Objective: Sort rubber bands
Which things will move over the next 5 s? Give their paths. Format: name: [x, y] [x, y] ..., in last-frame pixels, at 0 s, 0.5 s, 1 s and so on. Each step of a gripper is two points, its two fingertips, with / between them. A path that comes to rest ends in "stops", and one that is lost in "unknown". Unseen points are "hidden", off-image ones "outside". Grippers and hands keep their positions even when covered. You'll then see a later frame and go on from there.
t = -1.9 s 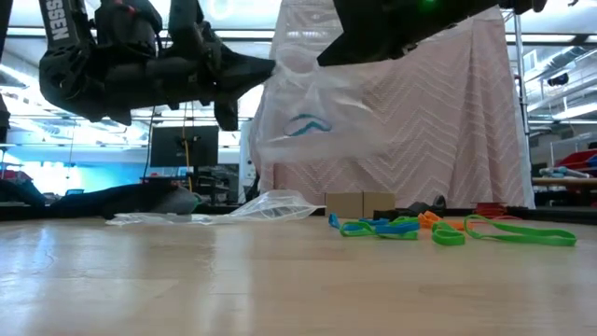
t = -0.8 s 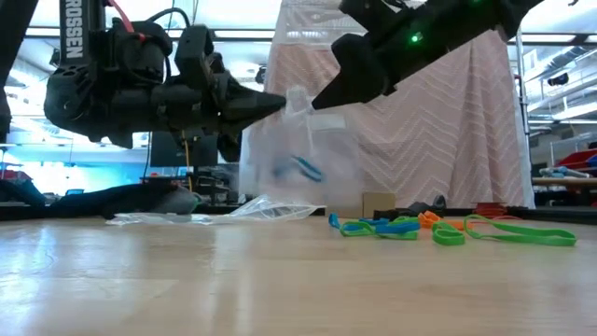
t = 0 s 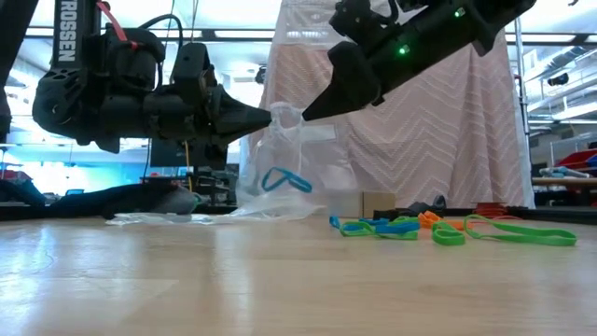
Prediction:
clear zip bag with white label: [297, 166] [286, 166] [310, 161] [299, 169] [288, 172] [278, 163] stops
blue rubber band: [286, 180] [272, 181] [290, 185] [280, 194] [269, 197] [259, 185] stops
blue rubber band: [375, 222] [375, 222] [375, 222] [375, 222] [375, 222] [375, 222] [375, 222] [374, 220] [372, 208] [318, 103] [276, 69]
robot's left gripper: [274, 118]/[274, 118] [274, 119]/[274, 119] [258, 139]/[258, 139] [256, 141]/[256, 141] [251, 129]/[251, 129] [240, 109]/[240, 109] stops
robot's right gripper: [305, 116]/[305, 116] [299, 121]/[299, 121] [299, 113]/[303, 114] [362, 113]/[367, 118] [374, 180]/[380, 179] [372, 201]/[376, 195] [374, 210]/[373, 205] [370, 226]/[368, 221] [356, 205]/[356, 205] [317, 84]/[317, 84] [260, 46]/[260, 46]

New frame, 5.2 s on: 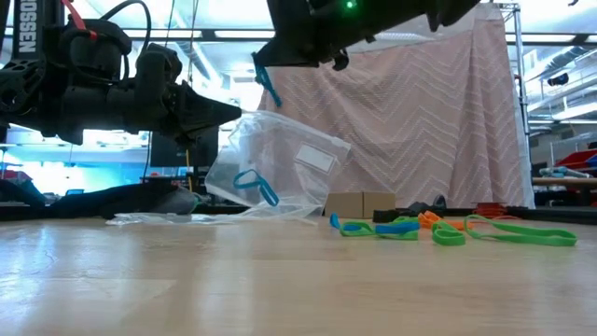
blue rubber band: [267, 80] [271, 92] [272, 92] [282, 114] [281, 124] [278, 133] [276, 138] stops
blue rubber band: [345, 223] [345, 223] [345, 223] [345, 223] [345, 223] [345, 223] [343, 222] [340, 220] [336, 218] [308, 102] [296, 111]
robot's right gripper: [258, 60]/[258, 60] [265, 71]/[265, 71] [264, 69]/[264, 69] [275, 93]/[275, 93] [269, 104]/[270, 105] [270, 101]/[276, 104] [331, 125]/[335, 128] [345, 229]/[353, 227] [354, 228]/[354, 228] [331, 94]/[331, 94] [308, 92]/[308, 92]

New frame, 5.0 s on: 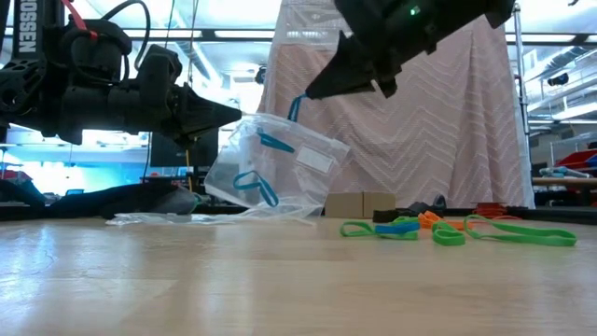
clear zip bag with white label: [276, 165] [275, 167] [275, 167] [275, 167] [275, 167] [276, 165] [284, 155] [287, 153] [290, 158] stops
blue rubber band: [257, 187] [257, 189] [257, 189] [257, 189] [257, 189] [257, 185] [267, 174] [271, 172] [272, 181] stops
blue rubber band: [275, 141] [275, 144] [275, 145] [274, 145] [274, 146] [275, 143] [285, 132] [289, 133] [288, 147] [287, 157] [287, 159]
blue rubber band: [296, 111] [283, 102] [287, 114] [291, 126] [286, 134] [282, 129] [284, 124] [291, 134] [298, 156] stops
robot's left gripper: [240, 115]/[240, 115] [240, 117]/[240, 117] [240, 117]/[240, 117] [240, 117]/[240, 117] [240, 117]/[240, 117] [240, 117]/[240, 117] [250, 100]/[250, 100] [257, 93]/[257, 93] [257, 105]/[257, 105] stops
robot's right gripper: [308, 92]/[308, 92] [302, 85]/[302, 85] [302, 89]/[302, 89] [312, 114]/[312, 114] [307, 122]/[307, 122] [300, 114]/[300, 114] [298, 111]/[298, 111] [300, 115]/[300, 115] [301, 78]/[304, 89] [395, 189]/[394, 193] [402, 219]/[405, 220]

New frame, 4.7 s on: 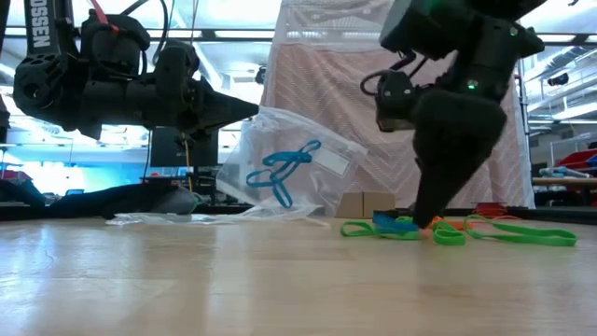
blue rubber band: [395, 224] [393, 228] [393, 228] [394, 228] [381, 207] [348, 157] [314, 106] [303, 106] [298, 118] [308, 135] [308, 136]
robot's right gripper: [416, 226]/[417, 226] [403, 222]/[409, 223] [399, 221]/[407, 225] [393, 216]/[403, 221] [400, 232]/[403, 232] [359, 173]/[359, 173] [306, 82]/[306, 82] [292, 88]/[292, 88] [281, 98]/[281, 98] [292, 117]/[292, 117] [289, 110]/[289, 110]

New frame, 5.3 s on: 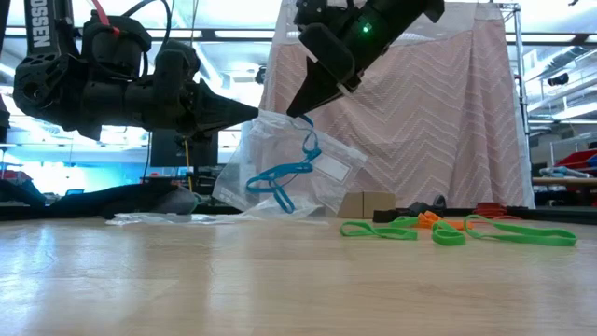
clear zip bag with white label: [289, 166] [286, 164] [281, 158] [293, 157] [292, 155] [291, 154] [291, 153] [293, 153] [300, 154] [305, 143] [299, 118]
blue rubber band: [271, 190] [265, 189] [254, 175] [271, 179] [273, 175] [275, 171] [277, 169] [280, 170] [292, 172] [296, 159] [284, 131]
blue rubber band: [286, 170] [282, 169] [273, 161] [277, 159] [278, 155] [278, 151] [279, 150] [281, 152] [287, 158] [292, 150] [287, 121]
blue rubber band: [299, 166] [296, 166] [287, 160] [300, 158] [301, 154] [302, 150] [303, 148] [305, 148] [312, 149] [314, 138] [304, 111]
blue rubber band: [309, 136] [307, 145] [298, 143] [286, 164] [288, 161] [289, 157] [291, 156] [293, 156] [300, 160] [302, 149] [295, 119]
robot's left gripper: [257, 113]/[257, 113] [257, 109]/[257, 108] [257, 99]/[257, 98] [257, 102]/[257, 102] [257, 95]/[257, 95] [257, 93]/[257, 93] [257, 93]/[257, 93] [257, 94]/[257, 94] [256, 86]/[255, 83] [257, 99]/[257, 90] [259, 104]/[259, 93]
robot's right gripper: [290, 114]/[290, 114] [297, 133]/[297, 133] [292, 131]/[294, 132] [302, 83]/[306, 90] [385, 141]/[387, 141] [353, 143]/[358, 143] [349, 137]/[350, 137] [352, 140]/[352, 140] [356, 133]/[356, 133] [361, 128]/[361, 128] [330, 81]/[330, 81]

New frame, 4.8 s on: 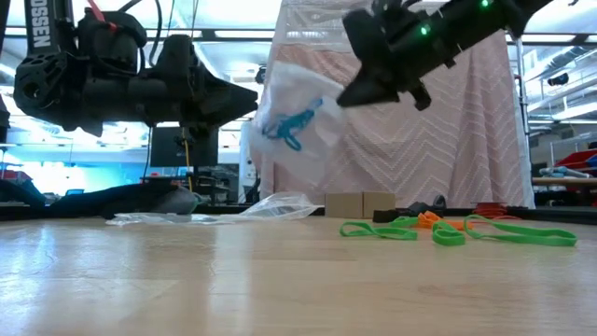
clear zip bag with white label: [298, 121] [299, 113] [299, 104] [292, 94] [287, 90] [285, 88] [280, 82] [275, 85] [275, 116] [294, 125] [278, 132]
blue rubber band: [283, 134] [287, 127] [291, 119] [286, 108] [282, 102] [281, 102] [275, 99] [273, 102] [274, 132] [296, 140] [283, 173]
blue rubber band: [285, 124] [290, 116] [295, 109] [290, 97] [285, 92] [283, 91] [278, 89] [275, 92] [275, 122] [296, 128] [281, 153]
blue rubber band: [305, 115] [303, 106] [302, 97] [295, 87] [289, 81] [286, 80] [282, 77] [277, 81] [275, 110] [291, 114] [271, 130]
blue rubber band: [294, 122] [296, 114] [298, 105] [292, 94] [287, 89] [284, 88] [279, 86] [276, 89] [275, 119] [295, 124] [279, 146]
robot's left gripper: [257, 106]/[257, 96] [289, 92]/[290, 85] [292, 85]/[300, 89] [291, 79]/[299, 84] [292, 61]/[301, 65] [297, 68]/[307, 74] [295, 61]/[303, 65] [288, 68]/[289, 68] [279, 79]/[279, 79] [293, 69]/[293, 69] [272, 71]/[272, 71]
robot's right gripper: [339, 102]/[339, 102] [325, 70]/[325, 70] [324, 80]/[324, 80] [303, 64]/[303, 64] [297, 55]/[297, 55] [290, 45]/[290, 45] [291, 49]/[291, 49] [286, 43]/[288, 49] [294, 60]/[305, 70] [309, 108]/[318, 108] [338, 148]/[332, 152]

